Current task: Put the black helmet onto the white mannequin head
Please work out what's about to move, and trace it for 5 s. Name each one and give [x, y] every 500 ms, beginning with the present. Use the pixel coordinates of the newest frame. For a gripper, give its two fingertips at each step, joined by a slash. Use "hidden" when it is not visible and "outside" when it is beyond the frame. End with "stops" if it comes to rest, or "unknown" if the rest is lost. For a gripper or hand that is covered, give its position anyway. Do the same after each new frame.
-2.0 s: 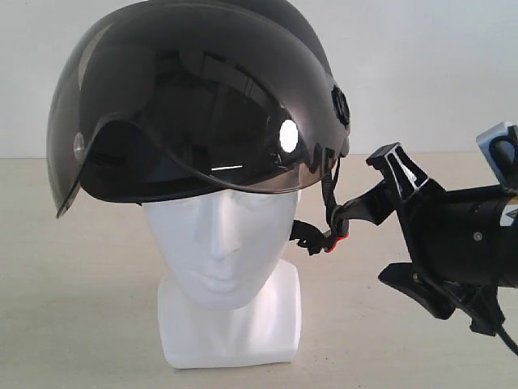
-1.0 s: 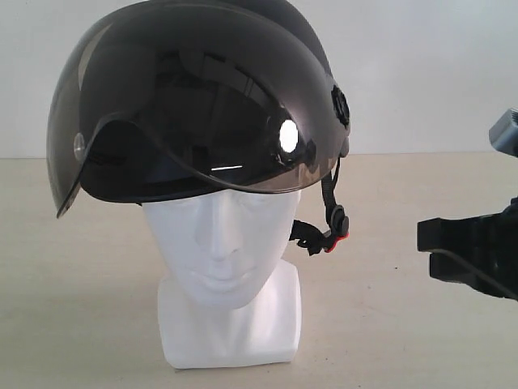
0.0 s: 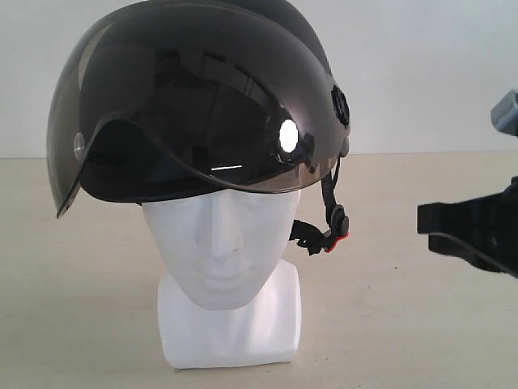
black helmet with tinted visor: [199, 102] [199, 102] [199, 102] [199, 102] [199, 102] [199, 102] [198, 102] [197, 100] [200, 98] [202, 92] [205, 91]
right gripper: [419, 219]/[430, 242] [460, 78]/[461, 111] [420, 76]/[431, 105] [368, 113]/[391, 139] [349, 172]/[373, 200] [332, 219]/[356, 252] [323, 218]/[339, 262] [316, 218]/[319, 252] [341, 199]/[326, 238] [339, 191]/[321, 226] [343, 187]/[325, 219]

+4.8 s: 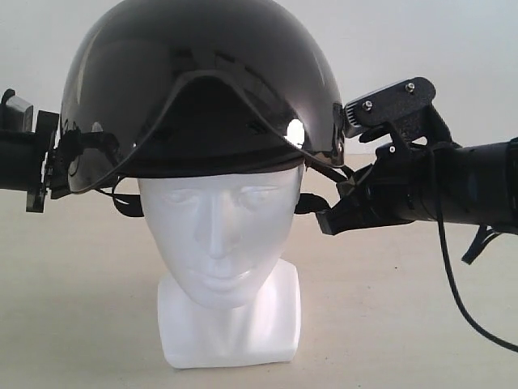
left gripper: [105, 174]/[105, 182] [105, 174]/[105, 182] [105, 173]/[105, 182] [53, 129]/[53, 138] [16, 80]/[17, 91] [17, 58]/[18, 70] stops
right gripper: [338, 188]/[320, 221] [349, 186]/[333, 216] [346, 204]/[343, 227] [440, 170]/[422, 196] [504, 122]/[491, 145] outside outside [500, 12]/[500, 31] outside outside outside

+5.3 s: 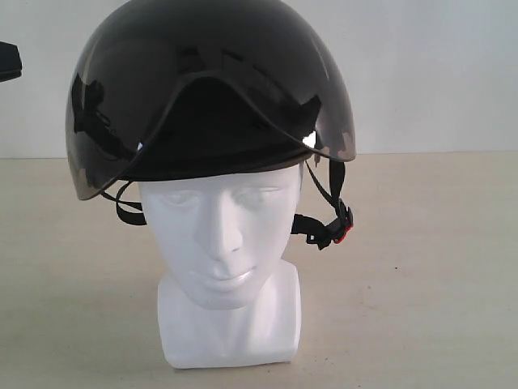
black helmet with tinted visor: [210, 92] [210, 92] [210, 92] [210, 92] [210, 92] [211, 93] [213, 96] [210, 103] [207, 113] [207, 124] [207, 132]
left gripper: [19, 58]/[20, 71] [19, 58]/[20, 71] [11, 26]/[12, 37] [6, 6]/[6, 16] outside [118, 4]/[117, 12] [117, 13]/[115, 25] [117, 15]/[115, 28] [116, 18]/[115, 34] [112, 33]/[112, 52] [108, 62]/[106, 81]
right gripper: outside [424, 119]/[441, 150] [436, 47]/[443, 65] [408, 14]/[410, 26] [355, 28]/[359, 42] outside [279, 1]/[283, 10] [283, 6]/[287, 19] [297, 20]/[299, 38] [299, 36]/[301, 56] [290, 44]/[293, 64]

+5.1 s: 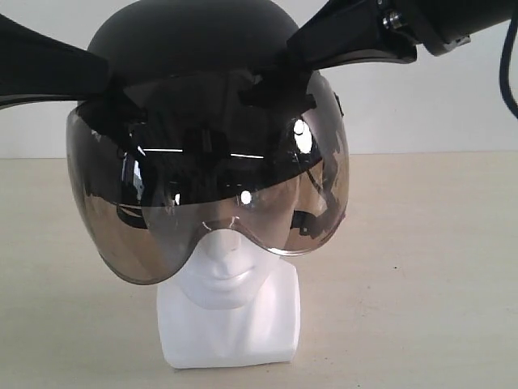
black helmet with tinted visor: [206, 134] [205, 140] [203, 142] [205, 148] [208, 152] [208, 152] [208, 152] [208, 151] [211, 151] stops
left gripper: [107, 69]/[104, 88] [106, 83]/[104, 100] [106, 84]/[104, 102] [107, 112]/[105, 130] [105, 116]/[103, 136] [70, 37]/[68, 48] [73, 56]/[70, 69] [85, 99]/[82, 117] [87, 102]/[83, 119] [87, 97]/[84, 114] [71, 85]/[68, 103]
right gripper: [287, 45]/[291, 65] [286, 73]/[290, 92] [287, 80]/[291, 100] [300, 161]/[304, 180] [337, 142]/[341, 159] [380, 137]/[381, 150] [364, 158]/[365, 173] [343, 156]/[344, 174] [344, 127]/[347, 147] [342, 98]/[345, 116] [382, 85]/[383, 101]

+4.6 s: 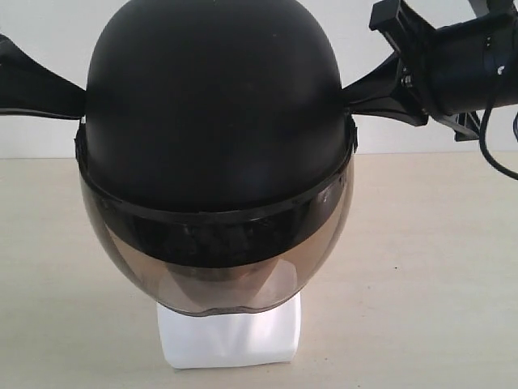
left gripper: [87, 96]/[84, 113] [67, 82]/[64, 100] [57, 75]/[53, 93] outside outside outside outside outside outside outside outside
right gripper: [341, 92]/[344, 109] [392, 83]/[393, 99] [420, 79]/[419, 94] outside outside outside outside outside outside outside outside

